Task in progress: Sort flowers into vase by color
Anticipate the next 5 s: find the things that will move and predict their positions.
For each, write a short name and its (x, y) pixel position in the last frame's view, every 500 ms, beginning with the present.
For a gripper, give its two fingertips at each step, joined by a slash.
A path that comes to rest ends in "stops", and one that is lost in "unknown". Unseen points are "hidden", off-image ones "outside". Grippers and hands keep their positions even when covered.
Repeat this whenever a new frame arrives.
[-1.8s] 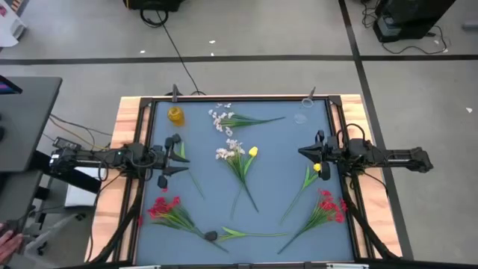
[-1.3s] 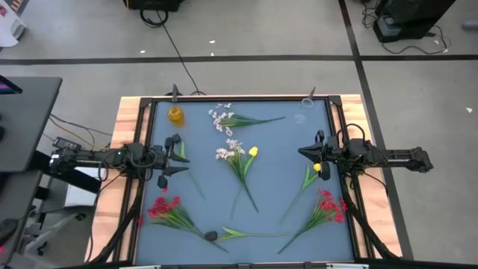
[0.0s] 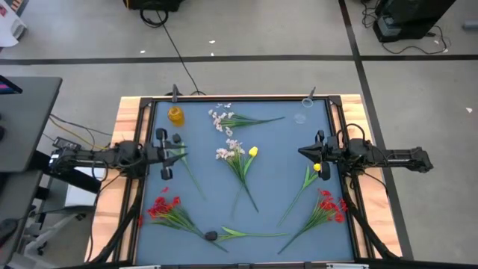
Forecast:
white flower bunch: (237, 167) (237, 167) (237, 167) (237, 167) (237, 167) (236, 164) (242, 144) (273, 107) (305, 70) (307, 68) (303, 75)
robot's left gripper: (186, 148)/(187, 155) (182, 137)/(181, 141) (193, 137)/(193, 140) (202, 142)/(204, 146) (198, 145)/(202, 153) (198, 145)/(201, 154) (198, 145)/(201, 153) (197, 139)/(201, 147) (195, 134)/(201, 141) (199, 131)/(205, 138) (200, 133)/(207, 139)
robot's right gripper: (299, 151)/(299, 149) (306, 137)/(306, 136) (290, 138)/(291, 138) (250, 158)/(254, 155) (234, 164)/(241, 158) (236, 167)/(238, 164) (237, 135)/(237, 135) (280, 89)/(281, 89) (309, 66)/(310, 65) (311, 63)/(312, 62) (305, 79)/(308, 78)

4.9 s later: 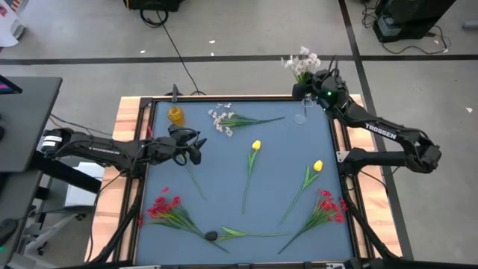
white flower bunch: (302, 74) (304, 79) (305, 83) stops
yellow tulip: (304, 186) (304, 186) (304, 186) (304, 186) (304, 186) (303, 186) (302, 172) (305, 145) (309, 114) (321, 90) (322, 88)
robot's left gripper: (200, 132)/(207, 139) (200, 134)/(206, 140) (200, 140)/(206, 145) (198, 144)/(204, 150) (197, 145)/(203, 151) (198, 145)/(203, 152) (197, 146)/(202, 153) (197, 145)/(202, 152) (202, 142)/(207, 150) stops
robot's right gripper: (305, 74)/(307, 73) (307, 92)/(313, 91) (311, 115)/(321, 115) (301, 157)/(310, 159) (301, 181)/(311, 183) (302, 182)/(310, 185) (299, 179)/(300, 179) (296, 144)/(297, 144) (301, 112)/(302, 111) (324, 80)/(325, 80) (324, 78)/(325, 78)

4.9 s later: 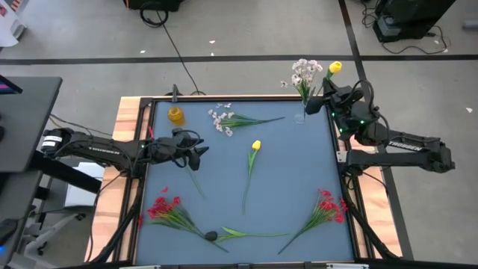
yellow tulip: (323, 87) (321, 88) (322, 83) (317, 86) (315, 95) stops
yellow tulip: (250, 170) (250, 170) (250, 170) (250, 170) (250, 170) (250, 170) (250, 170) (253, 165) (258, 137) (261, 108) (264, 112)
robot's left gripper: (204, 141)/(209, 148) (204, 141)/(209, 148) (204, 141)/(209, 148) (204, 141)/(209, 147) (208, 138)/(212, 144) (233, 140)/(239, 146) (249, 161)/(256, 166) (248, 166)/(250, 167) (254, 128)/(254, 128) (261, 109)/(262, 109) (263, 116)/(263, 117)
robot's right gripper: (324, 78)/(325, 78) (323, 78)/(324, 78) (324, 75)/(324, 74) (314, 82)/(321, 81) (320, 89)/(331, 88) (319, 81)/(329, 79) (317, 82)/(327, 76) (312, 88)/(320, 82) (305, 100)/(309, 94) (278, 112)/(279, 104) (261, 112)/(262, 105)

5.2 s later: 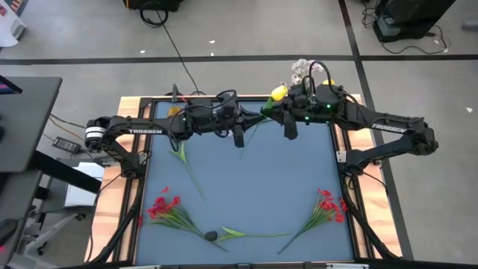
yellow tulip: (265, 114) (282, 103) (312, 90) (310, 94) (309, 97) (307, 100) stops
robot's left gripper: (263, 117)/(263, 118) (245, 106)/(248, 117) (227, 99)/(230, 114) stops
robot's right gripper: (262, 110)/(262, 108) (280, 99)/(280, 98) (311, 80)/(311, 80) (319, 75)/(319, 74) (312, 79)/(312, 78) (308, 93)/(317, 88) (309, 96)/(319, 90) (267, 123)/(272, 111) (250, 140)/(252, 129) (244, 129)/(245, 119) (250, 128)/(251, 121)

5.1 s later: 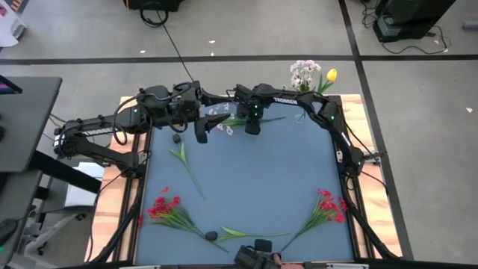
white flower bunch: (240, 120) (240, 118) (263, 101) (286, 84) (309, 67) (326, 56) (339, 49) (340, 63) (338, 69) (332, 69) (320, 82)
robot's right gripper: (249, 127)/(250, 121) (249, 126)/(249, 126) (242, 109)/(242, 109) (254, 112)/(254, 112) (299, 91)/(299, 91) (325, 69)/(325, 69) (324, 69)/(324, 69) (327, 79)/(327, 79) (321, 86)/(321, 86) (314, 83)/(314, 83) (310, 91)/(316, 90)

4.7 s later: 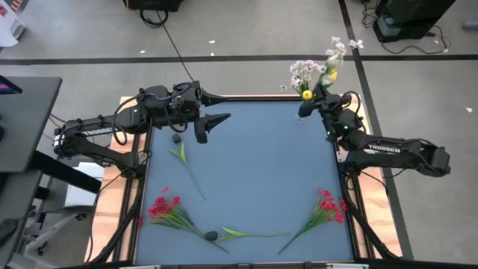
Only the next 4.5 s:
white flower bunch: (329, 69) (320, 83) stops
robot's right gripper: (316, 84)/(319, 83) (308, 94)/(316, 92) (310, 97)/(318, 94) (287, 131)/(290, 125) (275, 172)/(278, 170) (273, 168)/(276, 166) (277, 169)/(277, 167) (294, 205)/(295, 205) (305, 238)/(312, 239) (313, 230)/(324, 229)

